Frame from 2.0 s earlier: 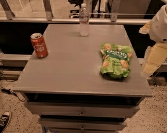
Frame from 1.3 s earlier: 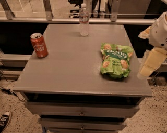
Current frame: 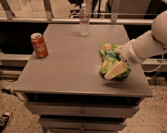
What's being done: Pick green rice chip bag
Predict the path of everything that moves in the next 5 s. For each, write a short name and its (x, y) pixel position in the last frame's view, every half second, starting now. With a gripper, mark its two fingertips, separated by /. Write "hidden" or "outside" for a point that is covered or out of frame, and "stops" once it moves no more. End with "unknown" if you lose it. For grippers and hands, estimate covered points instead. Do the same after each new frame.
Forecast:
green rice chip bag: (116, 61) (114, 60) (111, 56) (108, 53) (110, 49) (112, 47) (114, 44) (112, 43) (107, 59) stops
robot gripper: (106, 78)/(115, 50) (103, 73)/(110, 53) (102, 67)/(106, 52) (101, 54)/(103, 49) (103, 45)/(104, 42) (105, 39)/(106, 37) (108, 33)/(109, 31) (111, 24)/(111, 21) (112, 15)/(113, 12) (113, 17)/(113, 15) (114, 27)/(115, 24)

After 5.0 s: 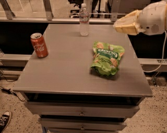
green rice chip bag: (107, 59) (107, 59) (107, 59) (107, 59) (107, 59) (107, 59) (106, 58) (105, 56) (104, 53) (98, 48) (96, 43)
robot gripper: (114, 27)/(115, 24) (113, 45)/(116, 30) (115, 68)/(122, 30) (116, 79)/(122, 38) (113, 86)/(118, 46) (106, 84)/(112, 49) (100, 78)/(106, 51) (99, 72)/(103, 51) (100, 63)/(102, 49) (100, 54)/(102, 44) (99, 48)/(102, 38)

